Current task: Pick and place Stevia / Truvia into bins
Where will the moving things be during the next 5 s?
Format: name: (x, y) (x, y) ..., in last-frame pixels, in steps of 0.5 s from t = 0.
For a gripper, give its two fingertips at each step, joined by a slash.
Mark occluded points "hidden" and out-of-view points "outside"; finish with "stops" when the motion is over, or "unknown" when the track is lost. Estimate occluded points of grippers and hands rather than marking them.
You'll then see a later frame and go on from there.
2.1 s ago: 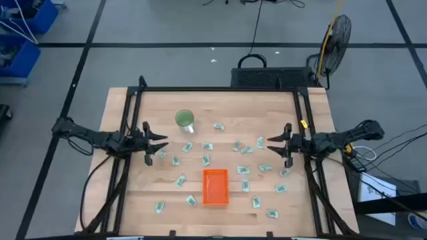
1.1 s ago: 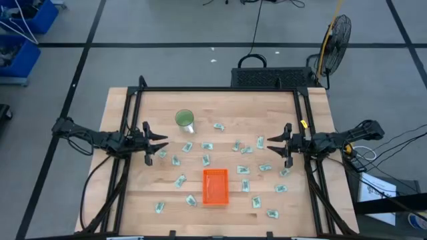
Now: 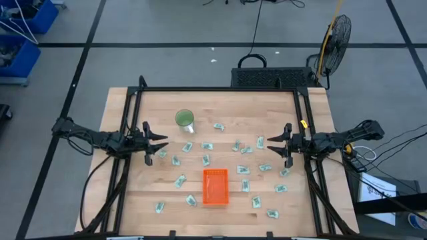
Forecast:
robot's left gripper: (168, 138)/(169, 144) (168, 138)/(169, 144) (168, 138)/(169, 144) (168, 137)/(169, 143) (166, 130)/(168, 136) (166, 130)/(168, 136) (166, 130)/(168, 136) (164, 127)/(166, 132) (165, 139)/(166, 144) (162, 148)/(164, 153) (161, 146)/(163, 151)

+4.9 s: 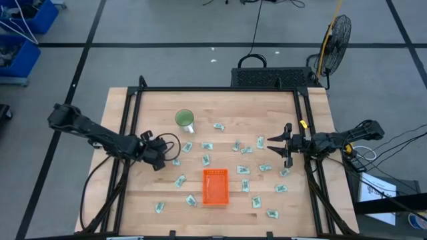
green and white sweetener packet: hidden hidden hidden hidden (206, 173) (211, 183) stops
robot's left gripper: (161, 147)/(163, 151) (163, 147)/(165, 151) (165, 150)/(165, 150) (186, 152)/(186, 152) (208, 170)/(208, 170) (213, 169)/(213, 173) (217, 144)/(218, 148) (206, 166)/(206, 170) (168, 186)/(169, 189) (163, 198)/(164, 202) (163, 201)/(163, 205)

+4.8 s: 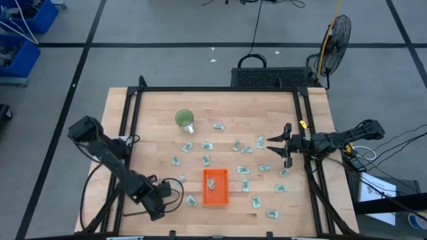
robot's left gripper: (161, 199)/(162, 203) (162, 202)/(162, 203) (171, 194)/(171, 195) (186, 184)/(186, 184) (206, 176)/(206, 176) (214, 178)/(214, 179) (215, 173)/(215, 178) (213, 169)/(212, 175) (201, 150)/(202, 155) (202, 135)/(203, 140) (202, 133)/(204, 138)
robot's right gripper: (267, 147)/(267, 141) (267, 147)/(267, 141) (267, 147)/(267, 141) (267, 147)/(267, 141) (267, 147)/(267, 141) (267, 147)/(267, 141) (267, 147)/(267, 141) (267, 147)/(267, 141) (268, 145)/(268, 138) (266, 151)/(265, 144) (277, 176)/(276, 171)

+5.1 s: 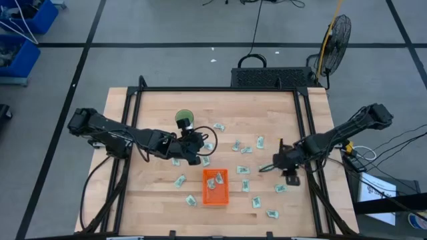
green and white sweetener packet: hidden hidden hidden hidden (219, 179) (215, 185) (209, 193) stops
robot's left gripper: (202, 133)/(204, 138) (203, 135)/(204, 141) (202, 134)/(203, 139) (196, 121)/(198, 126) (191, 114)/(195, 118) (190, 117)/(194, 122) (189, 119)/(193, 124) (190, 119)/(194, 123) (189, 112)/(193, 116) stops
robot's right gripper: (283, 175)/(282, 169) (285, 175)/(284, 169) (283, 171)/(283, 171) (251, 159)/(251, 158) (221, 167)/(221, 167) (219, 184)/(217, 182) (246, 199)/(243, 195) (277, 215)/(275, 210) (271, 215)/(270, 210) (269, 210)/(269, 210) (245, 181)/(245, 181)

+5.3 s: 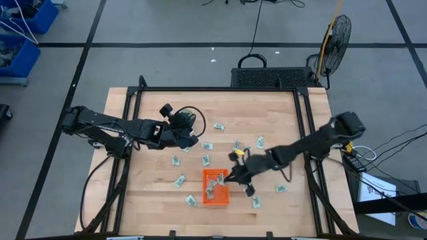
green and white sweetener packet: (223, 182) (220, 191) (218, 188) stops
green and white sweetener packet: (191, 201) (191, 201) (191, 201) hidden hidden hidden hidden hidden (209, 179) (215, 178) (215, 179)
robot's left gripper: (190, 113)/(193, 118) (191, 116)/(194, 120) (193, 137)/(195, 143) (190, 185)/(190, 190) (197, 203)/(197, 209) (193, 202)/(193, 208) (191, 200)/(191, 205) (194, 199)/(194, 200) (208, 176)/(208, 177) (212, 172)/(212, 176) (200, 174)/(201, 179)
robot's right gripper: (224, 181)/(224, 181) (219, 189)/(219, 189) (221, 191)/(218, 187) (217, 173)/(215, 168) (223, 156)/(223, 150) (224, 155)/(224, 150) (225, 150)/(225, 145) (225, 149)/(225, 145) (227, 150)/(226, 146) stops

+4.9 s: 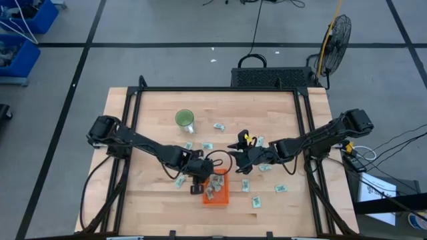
green and white sweetener packet: (209, 193) (209, 193) (209, 193) (209, 193) (209, 193) (221, 197) stops
green and white sweetener packet: (180, 181) hidden hidden hidden hidden hidden (216, 175) stops
robot's left gripper: (206, 174)/(206, 179) (182, 177)/(184, 182) (178, 178)/(180, 183) (176, 173)/(179, 178) (190, 177)/(190, 178) (208, 181)/(208, 182) (211, 175)/(211, 177) (204, 171)/(205, 175) (176, 161)/(177, 164) (171, 156)/(174, 164) (173, 160)/(174, 163)

